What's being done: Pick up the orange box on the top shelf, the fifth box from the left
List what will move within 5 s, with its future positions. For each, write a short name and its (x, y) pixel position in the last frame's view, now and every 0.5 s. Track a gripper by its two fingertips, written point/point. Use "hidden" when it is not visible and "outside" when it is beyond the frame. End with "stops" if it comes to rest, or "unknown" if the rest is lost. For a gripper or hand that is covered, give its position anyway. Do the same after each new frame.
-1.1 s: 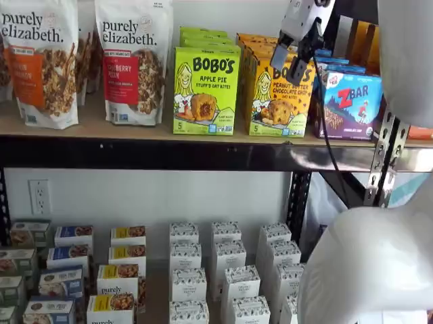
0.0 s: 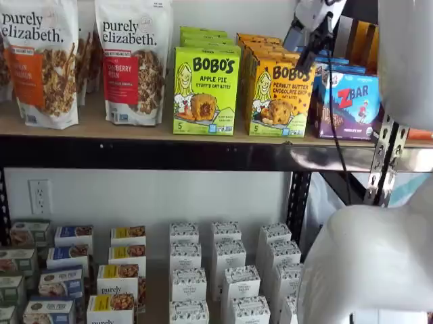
robot gripper: (288, 49)/(301, 72) (294, 43)/(304, 63) (291, 40)/(302, 58) (289, 43)/(302, 60) (288, 46)/(303, 64) (293, 50)/(308, 68) (297, 56)/(312, 76) (296, 61)/(310, 82) (294, 65)/(309, 86) (293, 67)/(308, 88) (291, 69)/(305, 90)

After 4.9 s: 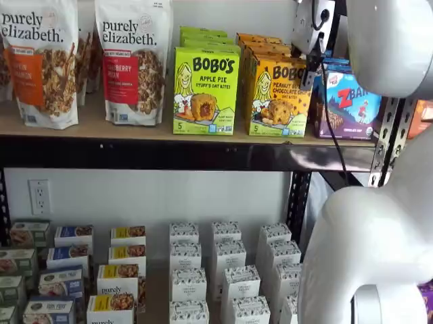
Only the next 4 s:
robot gripper: (292, 69)/(306, 90) (290, 70)/(304, 91) (290, 71)/(303, 91) (290, 71)/(303, 90) (292, 75)/(301, 89) (294, 78)/(300, 88) (294, 78)/(299, 88) (295, 71)/(300, 80) (302, 71)/(308, 80)

